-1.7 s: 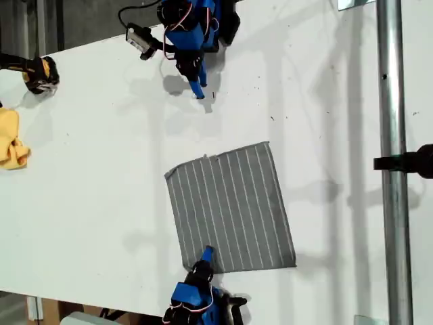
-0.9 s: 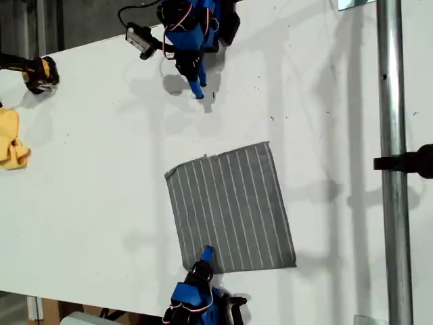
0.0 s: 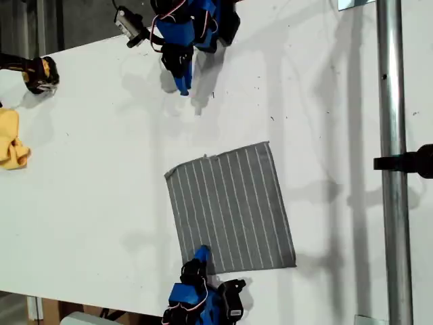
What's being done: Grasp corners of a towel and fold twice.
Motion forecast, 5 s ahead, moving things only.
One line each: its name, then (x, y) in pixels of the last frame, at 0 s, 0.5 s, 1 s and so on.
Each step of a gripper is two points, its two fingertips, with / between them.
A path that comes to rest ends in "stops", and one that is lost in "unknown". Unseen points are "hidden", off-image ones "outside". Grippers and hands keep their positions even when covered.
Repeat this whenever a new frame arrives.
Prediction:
robot's left gripper: (206, 244)/(207, 245) (207, 245)/(207, 245) (207, 245)/(207, 245) (207, 245)/(207, 245) (207, 245)/(207, 245) (207, 245)/(207, 245) (207, 245)/(207, 245) (207, 245)/(207, 245) (207, 244)/(207, 245) (201, 248)/(201, 248) (215, 242)/(215, 242)
robot's right gripper: (188, 86)/(185, 90) (183, 107)/(183, 107) (208, 134)/(208, 134) (239, 139)/(239, 139) (245, 142)/(258, 151) (249, 142)/(264, 153) (248, 143)/(262, 154) (250, 146)/(259, 154) (249, 146)/(249, 146) stops

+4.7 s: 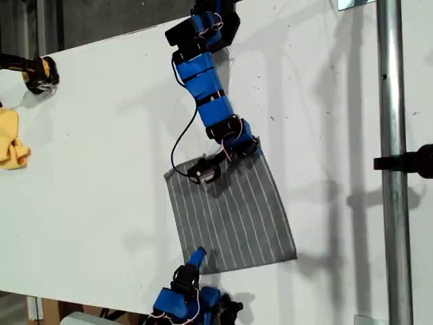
gray striped towel: (229, 210) (229, 210) (229, 210) (229, 210) (229, 210) (229, 210) (229, 210) (229, 210) (229, 209) (231, 208) (236, 203)
robot's left gripper: (205, 245)/(205, 245) (226, 247)/(226, 247) (247, 259)/(247, 259) (254, 258)/(239, 255) (255, 258)/(241, 258) (265, 258)/(255, 266) (279, 255)/(267, 266) (281, 255)/(270, 267) (286, 252)/(285, 253) (286, 250)/(286, 250) (286, 247)/(285, 248)

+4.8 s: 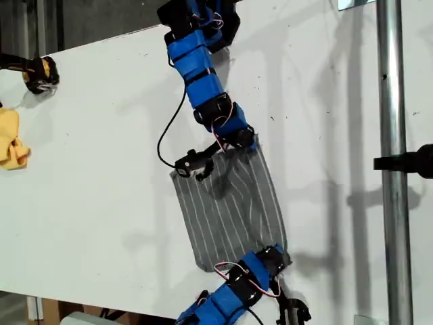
gray striped towel: (233, 206) (240, 200) (227, 200) (217, 205) (204, 205) (204, 205) (207, 205) (209, 203) stops
robot's left gripper: (285, 248)/(284, 249) (289, 246)/(289, 246) (258, 235)/(258, 235) (222, 237)/(222, 237) (201, 239)/(201, 239) (206, 247)/(206, 247) (223, 249)/(223, 250) (231, 243)/(231, 243) (231, 247)/(230, 258) (229, 260)/(228, 278) (224, 264)/(222, 274)
robot's right gripper: (246, 145)/(246, 145) (253, 136)/(254, 136) (225, 150)/(225, 150) (185, 159)/(185, 160) (162, 169)/(162, 169) (165, 166)/(165, 167) (186, 156)/(186, 156) (200, 150)/(201, 151) (200, 144)/(205, 151) (185, 138)/(195, 152) (179, 101)/(183, 117)

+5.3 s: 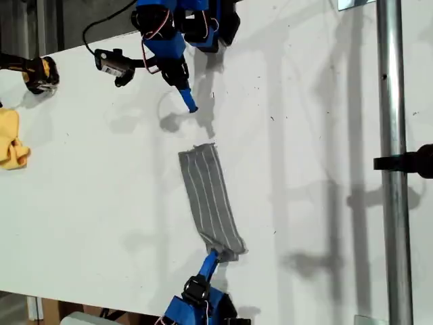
gray striped towel: (210, 201) (210, 201) (210, 201) (210, 201) (209, 195) (203, 155) (199, 136) (194, 149) (200, 162) (203, 170) (203, 170)
robot's left gripper: (218, 255)/(217, 260) (215, 248)/(213, 250) stops
robot's right gripper: (186, 91)/(189, 107) (194, 92)/(195, 107) (191, 125)/(196, 143) (188, 150)/(193, 167) (192, 152)/(192, 152) (183, 114)/(183, 115) (182, 91)/(182, 92) (170, 128)/(170, 129) (186, 156)/(186, 156) (193, 172)/(195, 182) (168, 180)/(171, 195)

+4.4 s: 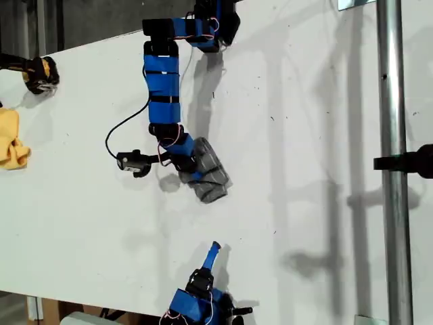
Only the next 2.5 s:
robot's right gripper: (193, 170)/(194, 173) (180, 180)/(185, 197) (152, 129)/(152, 130) (191, 90)/(191, 90) (205, 83)/(202, 91) (206, 83)/(204, 91)

